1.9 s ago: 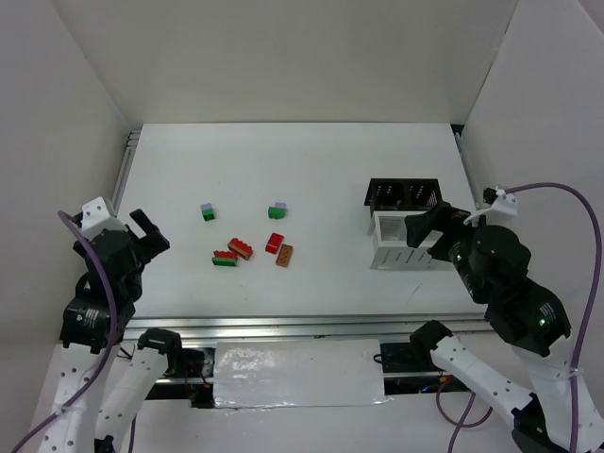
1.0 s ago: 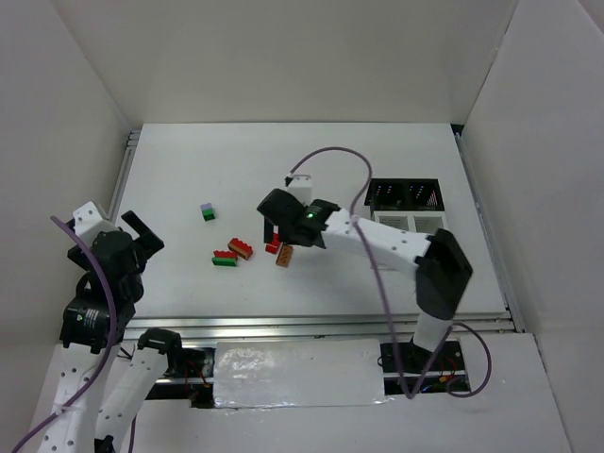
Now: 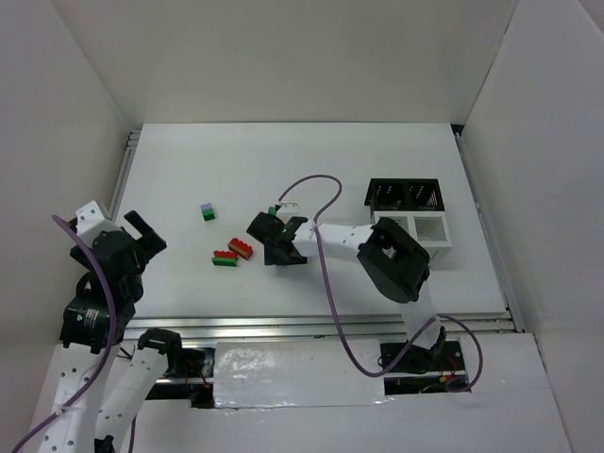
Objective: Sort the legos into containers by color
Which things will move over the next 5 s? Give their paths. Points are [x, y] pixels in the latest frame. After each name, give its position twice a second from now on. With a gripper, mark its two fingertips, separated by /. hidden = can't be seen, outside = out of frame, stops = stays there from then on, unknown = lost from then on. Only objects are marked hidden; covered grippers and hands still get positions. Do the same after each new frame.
long red lego brick: [242, 246] [242, 246] [242, 246] [242, 246] [242, 246] [242, 246] [242, 246] hidden hidden [324, 231] [321, 234]
brown lego plate: [239, 251] [239, 251] [239, 251] [239, 251] [239, 251] [239, 251] [239, 251] hidden hidden [316, 232] [314, 236]
robot's left gripper: [116, 249]/[151, 227] [118, 248]/[152, 226] [119, 248]/[154, 227] [122, 247]/[157, 227] [123, 246]/[158, 226] [123, 246]/[157, 226] [124, 245]/[159, 225] [126, 244]/[160, 225] [152, 236]/[185, 221] [278, 231]/[294, 228] [300, 227]/[315, 227]
robot's right gripper: [277, 258]/[298, 258] [293, 259]/[304, 259] [363, 205]/[375, 210] [389, 223]/[403, 228] [367, 220]/[399, 229] [253, 247]/[272, 232] [243, 259]/[257, 241] [245, 256]/[252, 247] [265, 250]/[274, 242] [309, 239]/[321, 237] [312, 246]/[325, 245]

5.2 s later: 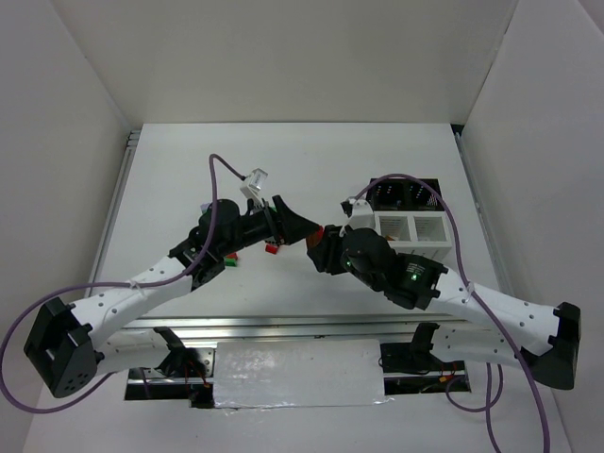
long red lego brick: [320, 236] [319, 235] [321, 246] [322, 256] [321, 269] [327, 264] [354, 223] hidden hidden [424, 239] [424, 239]
brown lego plate: [313, 238] [312, 236] hidden [312, 260] [311, 270] [311, 268] [296, 256] [277, 257] [290, 244] [324, 225] [385, 221]
robot's left gripper: [304, 225]/[318, 225] [307, 224]/[317, 223] [314, 226]/[320, 226] [314, 233]/[318, 240] [316, 251]/[314, 262] [310, 249]/[310, 261] [292, 234]/[298, 243] [272, 235]/[281, 242] [277, 236]/[286, 242] [329, 200]/[337, 207] [400, 202]/[407, 210]
robot's right gripper: [309, 250]/[321, 248] [307, 247]/[320, 246] [297, 247]/[328, 243] [316, 265]/[333, 245] [311, 276]/[318, 257] [320, 274]/[323, 263] [363, 211]/[374, 213] [437, 216]/[447, 225] [427, 210]/[451, 233] [435, 192]/[460, 217] [436, 194]/[463, 216]

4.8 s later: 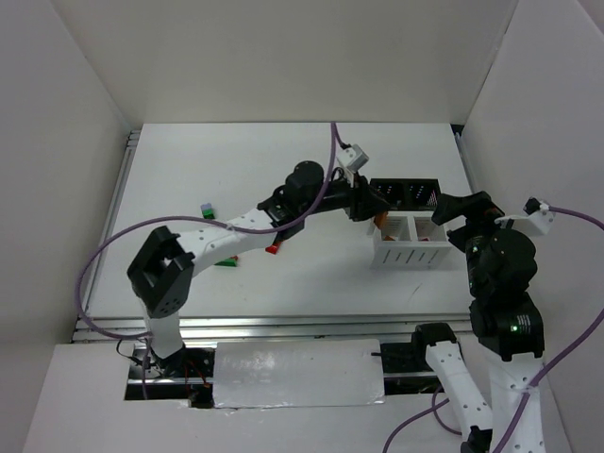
brown lego plate: [380, 218] [395, 227] [393, 237] hidden hidden hidden [392, 239] [392, 239] [392, 239] hidden [392, 239]
short red lego brick: [274, 243] [274, 243] [274, 243] [274, 243] [274, 244] [276, 245] hidden hidden [422, 234] stops
robot's left gripper: [383, 197]/[389, 205] [402, 206]/[409, 215] [366, 196]/[390, 211] [157, 205]/[191, 185] [150, 249]/[187, 237] [153, 246]/[190, 235] [155, 244]/[193, 235] [157, 244]/[194, 235] [159, 244]/[196, 235] [138, 251]/[174, 235] [129, 253]/[165, 234]
robot's right gripper: [442, 191]/[468, 215] [434, 196]/[460, 216] [421, 198]/[449, 215] [306, 219]/[340, 225] [264, 230]/[293, 236] [269, 239]/[288, 242] [342, 198]/[354, 203] [429, 219]/[439, 228] [421, 210]/[447, 233] [281, 237]/[309, 224] [227, 264]/[240, 238]

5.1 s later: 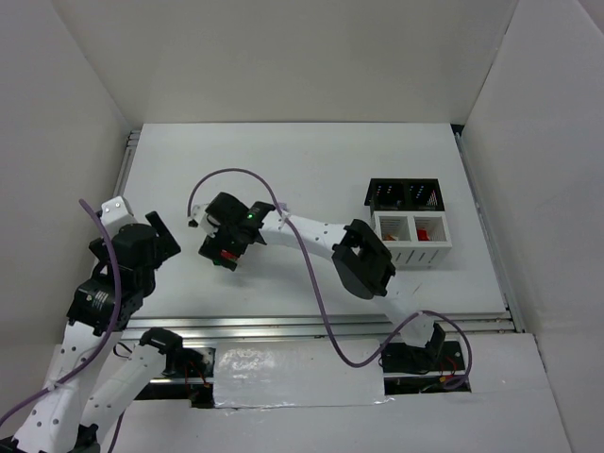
long red lego brick: [226, 255] hidden [320, 226] [354, 238] [347, 245] [348, 242] [349, 241] [338, 251] [330, 276] [328, 277] [371, 220]
long green lego plate: [225, 261] hidden [311, 227] [343, 238] [339, 246] [341, 241] [342, 239] [330, 250] [320, 274] [316, 276] [300, 252]
robot's left gripper: [131, 252]/[166, 234] [133, 250]/[169, 233] [256, 232]/[272, 233] [320, 232]/[335, 246] [328, 225]/[346, 236] [330, 231]/[345, 238] [339, 232]/[347, 235] [326, 232]/[332, 240] [322, 264]/[320, 278] [320, 263]/[318, 278] [299, 235]/[303, 247]
robot's right gripper: [225, 266]/[237, 239] [239, 268]/[244, 257] [307, 236]/[320, 234] [342, 246]/[354, 247] [332, 254]/[344, 254] [333, 250]/[346, 250] [327, 246]/[351, 247] [345, 253]/[369, 243] [322, 297]/[333, 266] [314, 288]/[317, 274] [347, 222]/[358, 220]

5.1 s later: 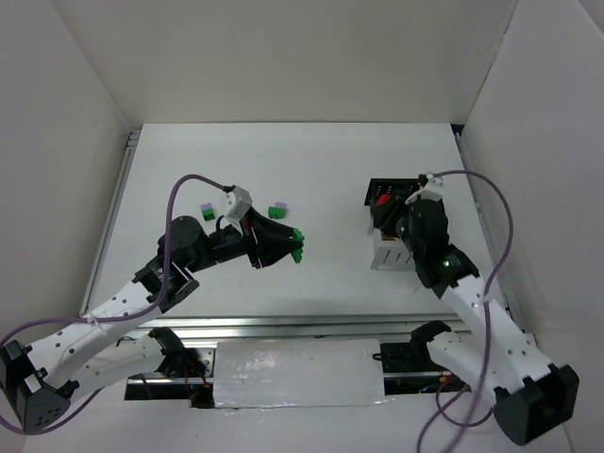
long red lego brick: [382, 205] hidden hidden [428, 234] [428, 234] hidden [428, 234] [428, 234] hidden hidden hidden
long green lego plate: [296, 245] [300, 240] [309, 234] [328, 231] [332, 228] [360, 174] hidden [383, 198] hidden hidden hidden
robot's left gripper: [295, 231]/[301, 242] [294, 228]/[303, 236] [306, 220]/[314, 228] [326, 217]/[331, 225] [329, 221]/[331, 230] [267, 192]/[297, 192] [216, 206]/[250, 201] [227, 210]/[260, 205] [264, 207]/[293, 208] [263, 212]/[287, 213] [267, 218]/[285, 220]
robot's right gripper: [373, 207]/[384, 211] [427, 221]/[436, 230] [418, 210]/[445, 233] [335, 247]/[346, 227] [322, 241]/[322, 235] [356, 174]/[366, 176] [387, 187]/[404, 194] [373, 176]/[404, 189] [354, 194]/[385, 200] [350, 204]/[381, 208] [351, 202]/[380, 207]

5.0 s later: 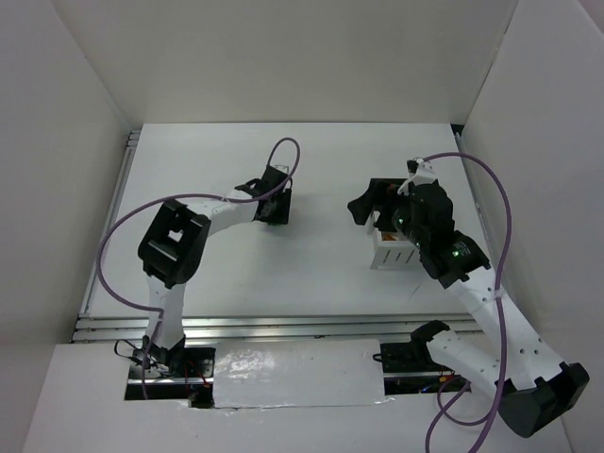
small lavender lego brick: hidden [312, 241] [319, 248] hidden [346, 223] [380, 201] hidden hidden hidden hidden hidden
robot's left gripper: [267, 218]/[284, 220] [305, 231]/[316, 247] [313, 236]/[322, 256] [314, 236]/[323, 256] [298, 238]/[309, 258] [257, 220]/[277, 227] [199, 230]/[221, 230] [192, 236]/[214, 236] [197, 234]/[219, 235] stops
robot's right gripper: [351, 202]/[380, 206] [340, 213]/[362, 219] [315, 245]/[334, 246] [319, 246]/[327, 246] [346, 225]/[354, 226] [380, 205]/[391, 209] [416, 189]/[426, 196] [427, 182]/[437, 189] stops

